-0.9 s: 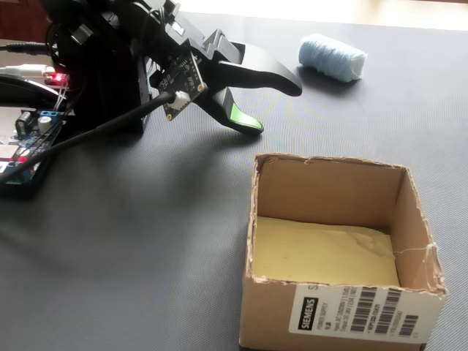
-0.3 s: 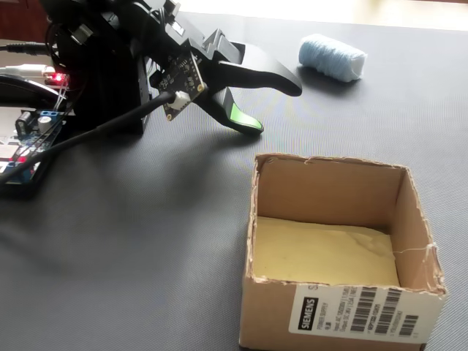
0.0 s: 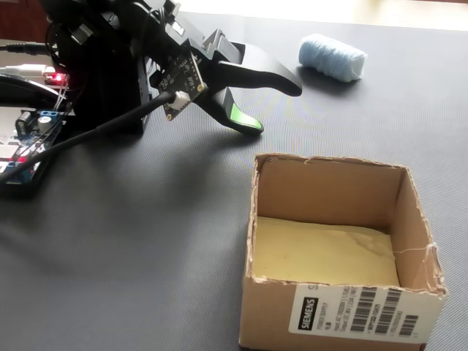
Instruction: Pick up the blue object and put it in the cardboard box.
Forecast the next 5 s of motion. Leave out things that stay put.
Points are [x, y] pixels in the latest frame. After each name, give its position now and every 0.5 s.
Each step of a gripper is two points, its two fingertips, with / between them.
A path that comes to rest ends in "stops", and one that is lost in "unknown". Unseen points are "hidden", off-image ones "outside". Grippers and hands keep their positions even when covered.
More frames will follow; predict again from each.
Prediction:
black robot gripper: [261, 131]/[299, 93] [261, 131]/[299, 93] [261, 131]/[299, 93] [261, 131]/[299, 93] [261, 122]/[298, 81] [257, 110]/[290, 66] [247, 95]/[274, 47] [277, 44]/[287, 0] [294, 64]/[322, 28] [309, 71]/[340, 41] [312, 71]/[338, 45]

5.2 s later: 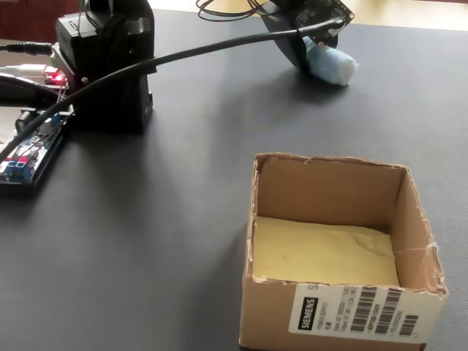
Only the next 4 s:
light blue yarn spool: [327, 61] [338, 49] [344, 74] [345, 162] [345, 266] [355, 271] stops
black robot gripper: [307, 72]/[333, 47] [321, 60]/[351, 30] [328, 80]/[366, 54] [334, 125]/[369, 104] [340, 139]/[373, 102] [325, 114]/[364, 57] [288, 115]/[323, 63] [269, 124]/[305, 78] [262, 127]/[299, 85]

